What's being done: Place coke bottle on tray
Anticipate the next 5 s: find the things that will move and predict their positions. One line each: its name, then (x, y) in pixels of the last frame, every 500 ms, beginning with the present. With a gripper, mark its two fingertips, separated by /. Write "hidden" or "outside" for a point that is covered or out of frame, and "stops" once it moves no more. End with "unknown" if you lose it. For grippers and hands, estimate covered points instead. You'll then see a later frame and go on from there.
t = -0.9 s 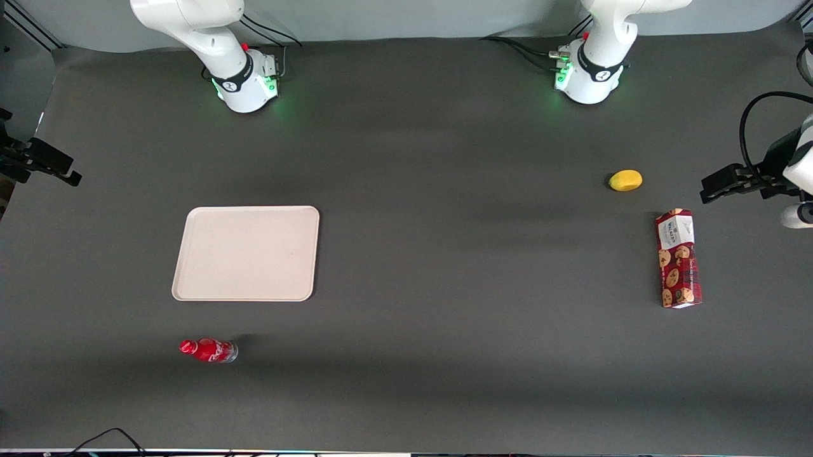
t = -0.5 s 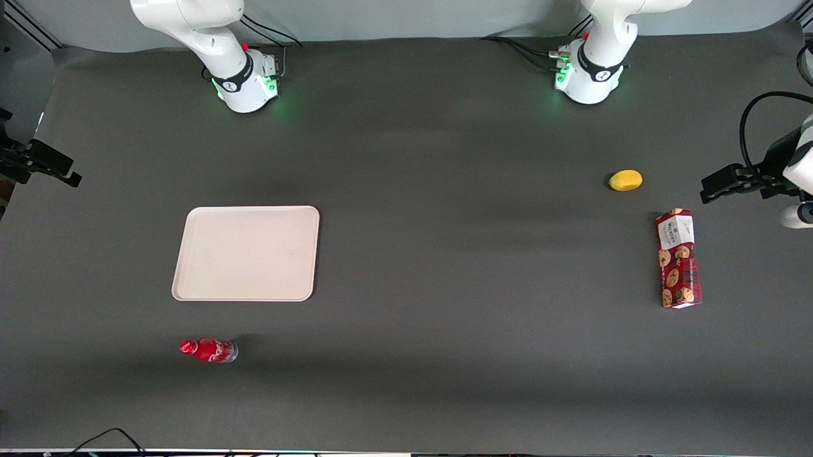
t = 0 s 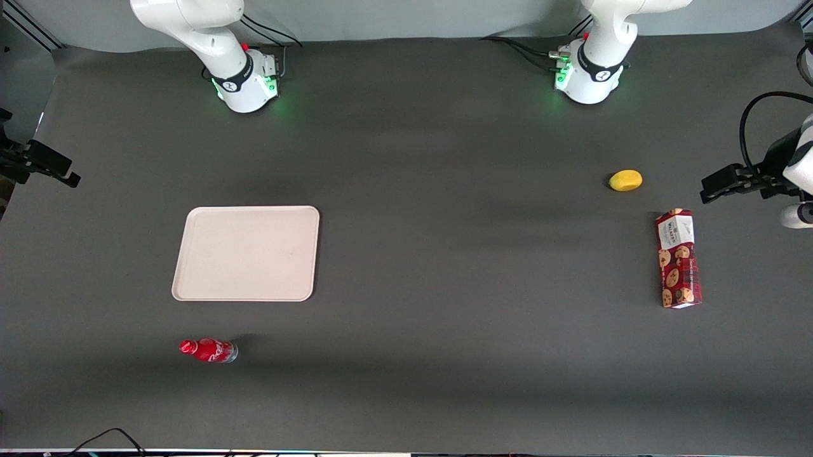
gripper: (31, 181)/(77, 184) (34, 182)/(80, 185) (35, 200)/(84, 203) (101, 277)/(144, 277) (140, 316)/(180, 311) (167, 335)/(206, 328) (175, 345)/(213, 335) (180, 348)/(217, 339) (179, 351)/(216, 341) (182, 351)/(213, 342) (191, 350)/(206, 345)

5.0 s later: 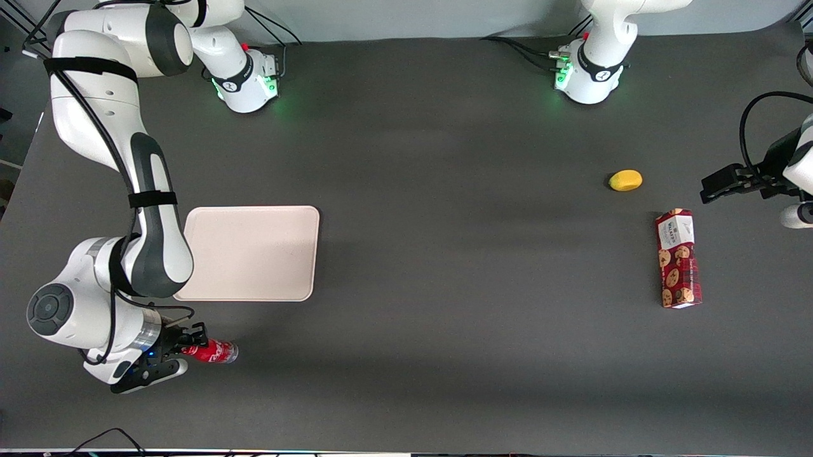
red coke bottle: (210, 350) (198, 340) (165, 288) (165, 280) (172, 271) (178, 258) stops
gripper: (191, 350)/(206, 345) (185, 342)/(200, 337) (138, 284)/(155, 277) (138, 275)/(155, 268) (159, 256)/(174, 250) (161, 249)/(175, 244) (159, 251)/(173, 245) (162, 252)/(176, 247) (150, 261)/(182, 248) (116, 267)/(155, 251) (50, 206)/(100, 197)

